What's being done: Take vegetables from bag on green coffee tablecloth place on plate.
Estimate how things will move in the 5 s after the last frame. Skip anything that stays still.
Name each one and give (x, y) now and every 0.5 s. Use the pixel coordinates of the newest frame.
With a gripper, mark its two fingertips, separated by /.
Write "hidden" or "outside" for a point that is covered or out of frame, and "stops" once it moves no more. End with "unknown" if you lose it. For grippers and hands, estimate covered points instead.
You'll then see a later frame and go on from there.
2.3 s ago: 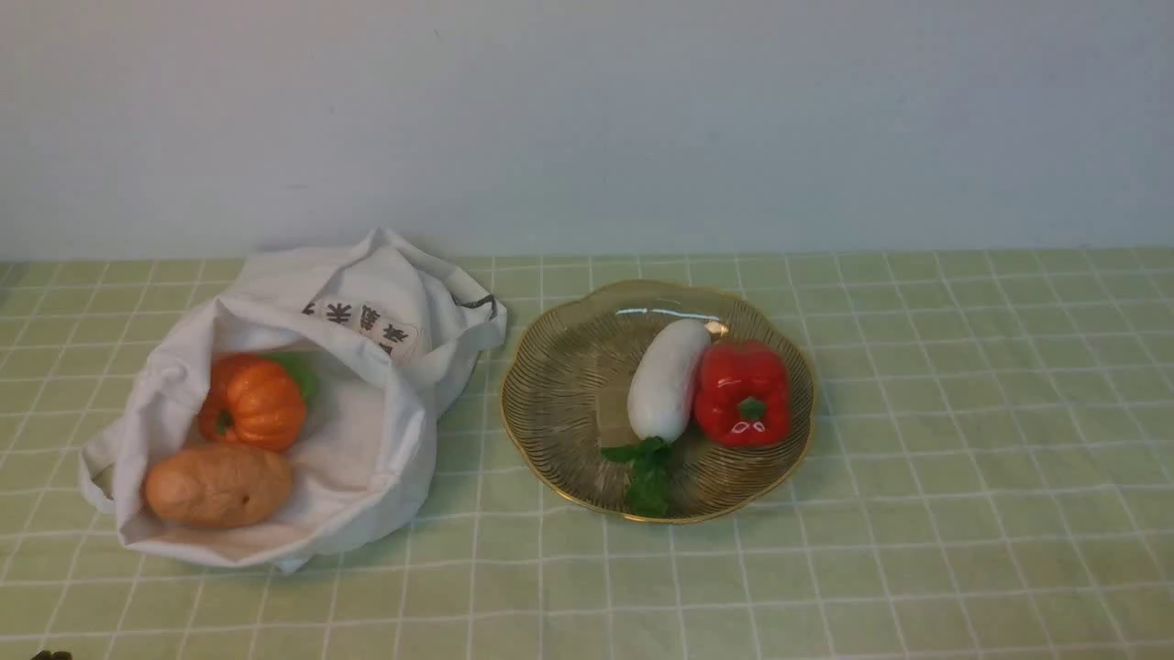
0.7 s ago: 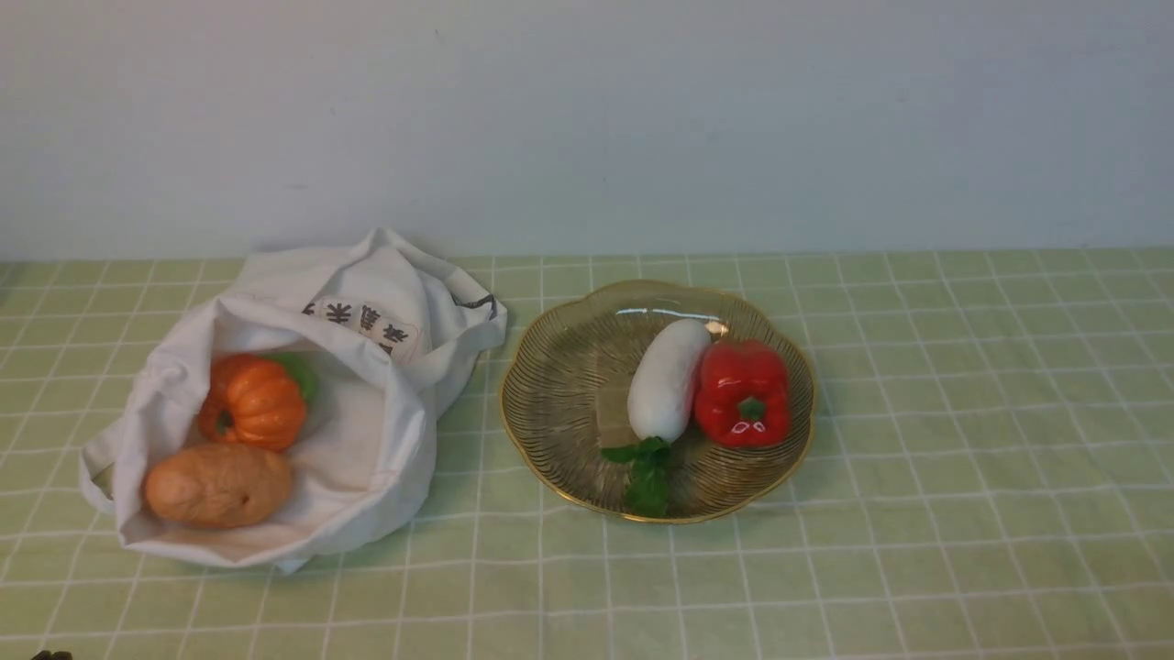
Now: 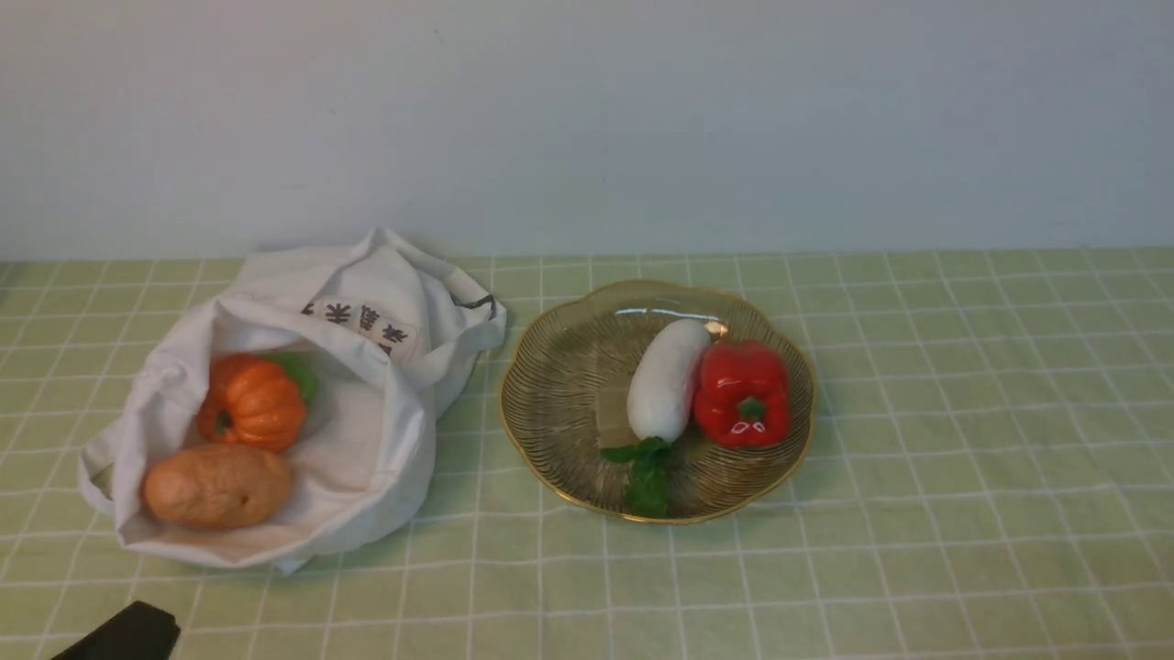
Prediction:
orange pumpkin: (251, 403) (251, 403) (251, 403) (253, 403) (255, 403) (245, 401) (283, 434) (323, 455) (335, 466) (387, 454) (470, 427)
white cloth bag: (297, 400) (297, 400) (297, 400) (298, 399) (299, 398) (298, 399) (307, 411) (329, 432) stops
brown potato: (218, 486) (218, 486) hidden hidden (222, 486) (221, 484) (269, 522) (314, 539) (307, 548) stops
robot's left gripper: (153, 623)/(153, 623) (256, 551)/(256, 551) (283, 552)/(283, 552) (230, 414)/(250, 415) (225, 398)/(309, 384) (218, 406)/(290, 398) (242, 420)/(319, 416) (280, 438)/(353, 440) (305, 463)/(374, 463) (316, 432)/(386, 428) (458, 365)/(515, 346)

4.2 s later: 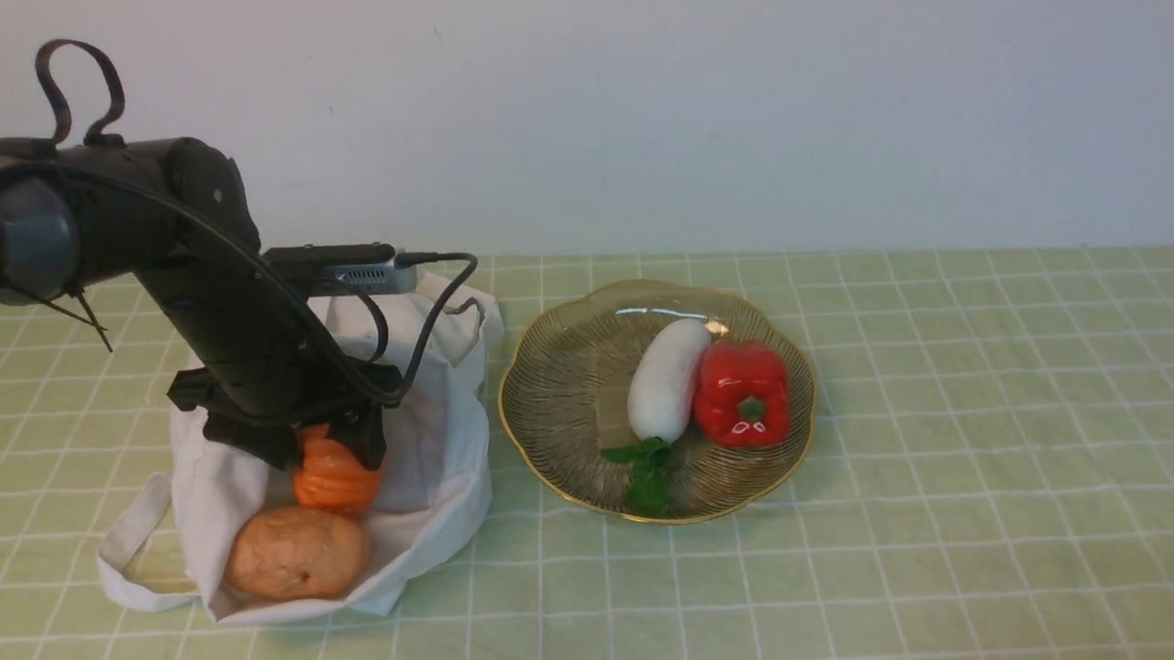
orange pumpkin: (338, 469) (420, 443) (503, 417) (585, 391) (578, 397) (572, 401) stops
robot's left gripper: (302, 461)/(372, 461) (369, 440)/(432, 432) (547, 287)/(606, 272) (565, 366)/(621, 390) (569, 353)/(639, 377) (559, 263)/(626, 286) (425, 137)/(425, 137) (204, 530)/(204, 530) (218, 645)/(218, 645) outside outside

